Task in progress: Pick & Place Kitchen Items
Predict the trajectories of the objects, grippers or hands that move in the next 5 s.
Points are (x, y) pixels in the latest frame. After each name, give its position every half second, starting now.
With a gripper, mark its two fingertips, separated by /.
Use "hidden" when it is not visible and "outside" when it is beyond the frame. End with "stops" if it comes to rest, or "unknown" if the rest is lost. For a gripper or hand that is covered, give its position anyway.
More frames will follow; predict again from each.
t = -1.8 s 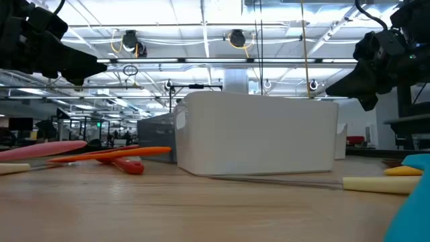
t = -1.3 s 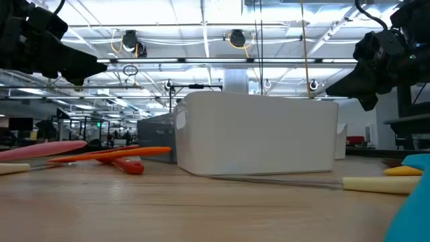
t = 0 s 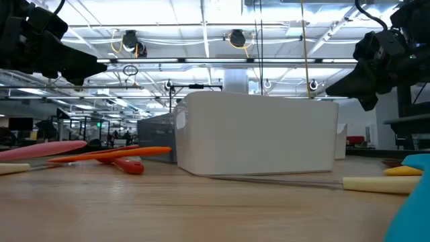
robot's right gripper: (327, 91)/(327, 92) (326, 89)/(326, 89) (326, 89)/(326, 89) (326, 89)/(326, 89) (324, 85)/(324, 86) (334, 59)/(334, 59) (423, 90)/(424, 91) (429, 77)/outside outside outside outside

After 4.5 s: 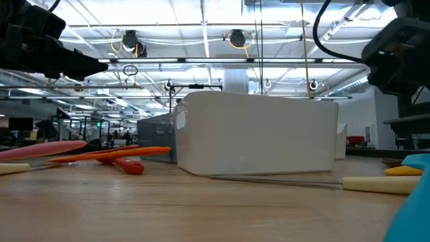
brown wooden-handled brush: (422, 165) (422, 165) (422, 165) (414, 143) (402, 106) (375, 95) (344, 80) (321, 77) (304, 89) hidden hidden
robot's left gripper: (108, 67)/(98, 62) (108, 67)/(98, 62) (108, 67)/(98, 62) (108, 67)/(98, 62) (108, 67)/(98, 62) (108, 68)/(98, 61) (109, 59)/(100, 48) (109, 55)/(100, 44) (109, 57)/(100, 43) stops
robot's right gripper: outside outside outside outside outside (374, 104)/(378, 106) (347, 89)/(348, 89) (333, 87)/(333, 86) (317, 97)/(316, 96) (318, 111)/(315, 110) (320, 123)/(317, 122)

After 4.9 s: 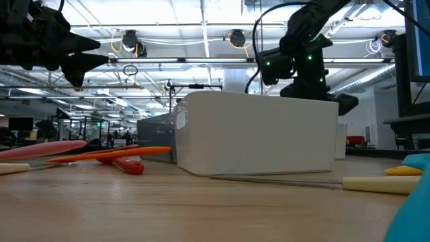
robot's left gripper: (109, 59)/(100, 45) (109, 59)/(100, 47) (109, 61)/(100, 49) (109, 61)/(100, 49) (109, 61)/(100, 49) (109, 59)/(100, 46) (109, 47)/(100, 33) (107, 34)/(95, 18) (107, 44)/(97, 29) (107, 49)/(97, 34) (107, 57)/(97, 44)
robot's right gripper: (320, 124)/(317, 123) (317, 125)/(314, 124) (314, 126)/(310, 124) (314, 120)/(305, 115) (314, 111)/(305, 106) (328, 101)/(324, 96) (349, 97)/(344, 95) (360, 94)/(355, 93) (404, 82)/(415, 85) (406, 67)/outside outside

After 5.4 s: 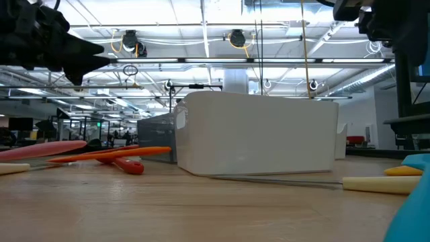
robot's right gripper: (424, 65)/outside outside outside (417, 121)/outside (428, 138)/outside outside outside (418, 147)/outside (418, 147)/outside (394, 141)/outside (393, 144)/(429, 143)

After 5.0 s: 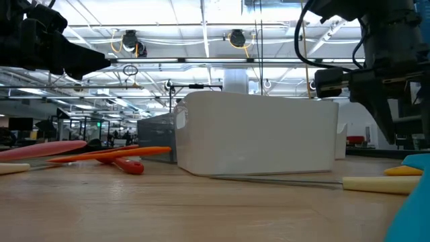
robot's right gripper: (393, 144)/(429, 143) (395, 145)/outside (381, 147)/(411, 146) outside outside outside outside outside outside outside outside

